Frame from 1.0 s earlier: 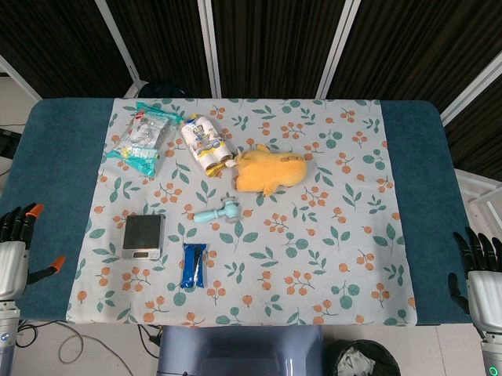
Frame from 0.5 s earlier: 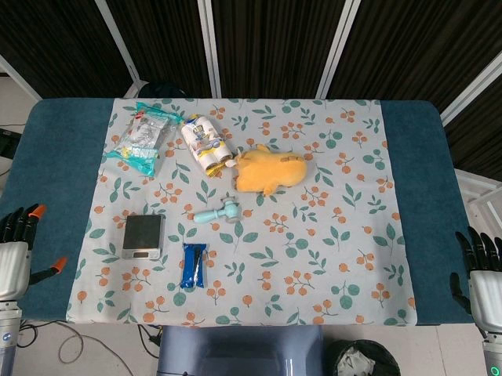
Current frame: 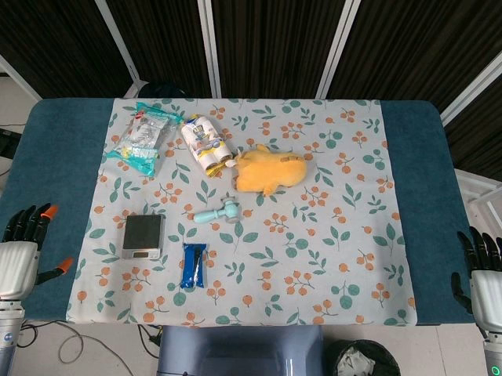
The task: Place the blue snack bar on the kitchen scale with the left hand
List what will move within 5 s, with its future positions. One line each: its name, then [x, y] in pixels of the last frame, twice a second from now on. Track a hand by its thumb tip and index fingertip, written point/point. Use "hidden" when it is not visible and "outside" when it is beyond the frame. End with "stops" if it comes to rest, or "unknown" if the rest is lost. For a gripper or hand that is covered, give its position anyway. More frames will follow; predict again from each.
blue snack bar: [193, 266] [193, 266] [193, 266] [193, 266] [193, 266] [193, 266] [192, 265] [192, 265] [191, 260] [181, 234] [125, 212]
left robot hand: [71, 258]/[56, 206] [114, 257]/[129, 212] [160, 268]/[192, 241] [179, 277]/[217, 258] [187, 279]/[227, 264] [184, 278]/[226, 265] [178, 276]/[218, 264] [181, 274]/[217, 267] [187, 271]/[209, 264] [177, 248]/[199, 237] [125, 230]/[144, 204]

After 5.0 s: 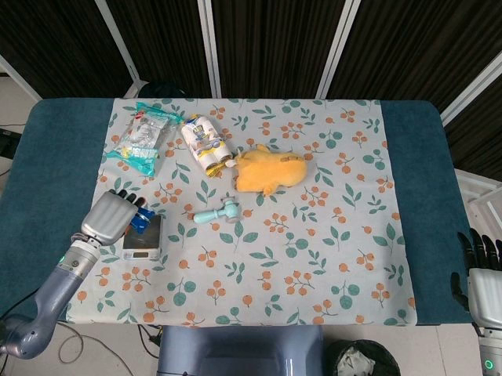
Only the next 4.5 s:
blue snack bar: [125, 212] [114, 214] [124, 219] [132, 223] [136, 226] [136, 229] stops
left robot hand: [125, 230]/[144, 204] [117, 231]/[127, 202] [127, 237]/[133, 208] [136, 240]/[140, 211] [138, 243]/[142, 215] [139, 244]/[144, 216] [137, 248]/[142, 212] [139, 239]/[148, 200] [136, 228]/[151, 188] [127, 228]/[144, 187]

